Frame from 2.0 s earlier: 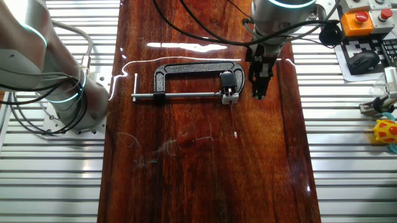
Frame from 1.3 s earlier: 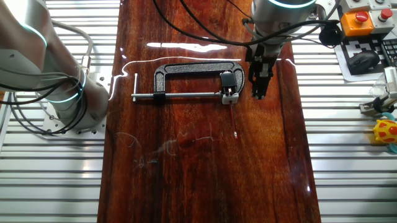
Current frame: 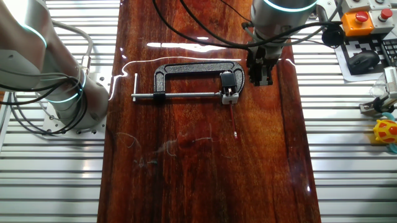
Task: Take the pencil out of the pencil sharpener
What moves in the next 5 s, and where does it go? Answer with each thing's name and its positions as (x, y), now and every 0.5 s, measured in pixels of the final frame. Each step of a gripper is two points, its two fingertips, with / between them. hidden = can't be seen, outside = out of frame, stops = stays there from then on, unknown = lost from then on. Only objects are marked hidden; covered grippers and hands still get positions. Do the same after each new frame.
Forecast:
gripper: (253, 80)/(253, 82) (253, 81)/(253, 81) (253, 81)/(253, 81) (252, 81)/(252, 81) (253, 81)/(253, 81) (252, 81)/(252, 81) (252, 83)/(252, 83) (252, 97)/(252, 97) (252, 90)/(252, 90) (252, 90)/(252, 90) (248, 92)/(252, 93)

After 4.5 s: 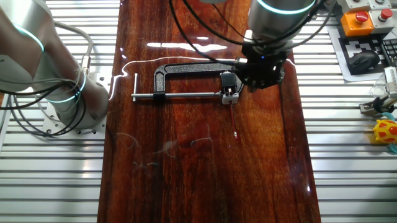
gripper: (252, 90)/(252, 90) (248, 92)/(252, 93) (237, 102)/(251, 104) (236, 121)/(251, 121) (236, 118)/(250, 119) (235, 114)/(250, 115) (235, 116)/(250, 117) (235, 115)/(249, 117) (230, 113)/(244, 114) (225, 111)/(238, 113) (225, 112)/(238, 114)

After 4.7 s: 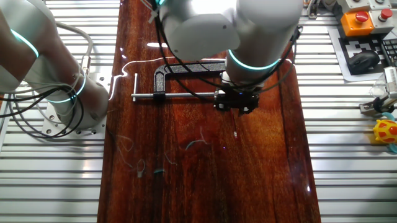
red pencil: (233, 119) (233, 119) (233, 119) (233, 119) (233, 120) (234, 123) (234, 125) (235, 129) (237, 137) (237, 137) (237, 141)
gripper: (225, 113)/(238, 114) (224, 113)/(237, 114) (225, 116)/(238, 117) (226, 117)/(239, 118) (229, 117)/(234, 117) (231, 118)/(233, 118) (231, 122)/(233, 122) (234, 129)/(236, 129) (234, 135)/(236, 135) stops

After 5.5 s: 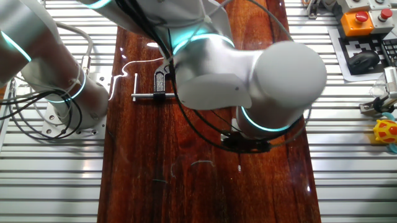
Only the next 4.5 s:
red pencil: (239, 151) (241, 152) (239, 151) (241, 146) (244, 144) (244, 142) stops
gripper: (237, 148)/(239, 148) (239, 150)/(241, 150) (240, 149)/(241, 150) (243, 144)/(244, 145) (243, 143)/(245, 144) (244, 141)/(245, 143) (244, 138)/(245, 139) (243, 138)/(246, 140) (241, 136)/(247, 140) (237, 131)/(243, 135)

